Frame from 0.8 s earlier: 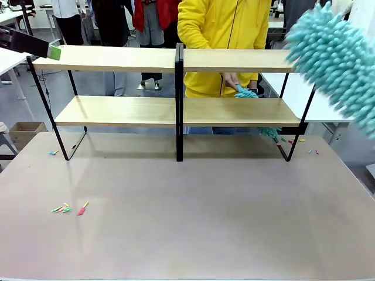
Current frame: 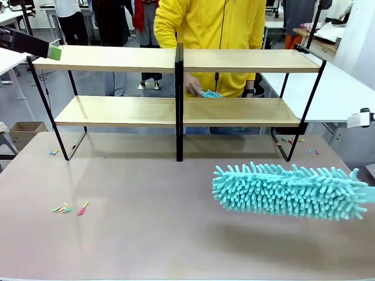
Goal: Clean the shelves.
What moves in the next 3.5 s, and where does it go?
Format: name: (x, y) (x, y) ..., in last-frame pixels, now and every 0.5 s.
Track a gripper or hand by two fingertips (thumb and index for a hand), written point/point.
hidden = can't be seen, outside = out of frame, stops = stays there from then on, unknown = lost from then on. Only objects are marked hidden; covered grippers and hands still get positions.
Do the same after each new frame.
turquoise chenille duster with handle: (311, 193) (299, 192) (288, 192) (277, 195) (267, 205) (262, 209) stops
hand on the left: (203, 91)/(200, 97) (186, 106)/(183, 111) (170, 121)/(166, 126) (161, 129)/(158, 134) (162, 126)/(161, 133) (165, 123)/(165, 131) (170, 120)/(169, 128) (174, 117)/(173, 126)
hand on the right: (241, 118)/(243, 128) (237, 123)/(239, 131) (233, 127)/(236, 134) (230, 128)/(233, 133) (229, 122)/(231, 128) (230, 119)/(232, 126) (234, 118)/(235, 127) (238, 119)/(237, 128)
robot's left gripper: (60, 56)/(28, 44) (77, 99)/(76, 102) (42, 163)/(46, 175) (53, 174)/(55, 191) (52, 170)/(53, 186) (50, 167)/(53, 182) (54, 162)/(57, 178) (54, 163)/(57, 179)
robot's right gripper: outside (360, 202)/(363, 203) (356, 201)/(359, 203) (324, 201)/(326, 202) (317, 186)/(320, 190) (337, 172)/(345, 175) (332, 189)/(352, 187) (332, 187)/(350, 186)

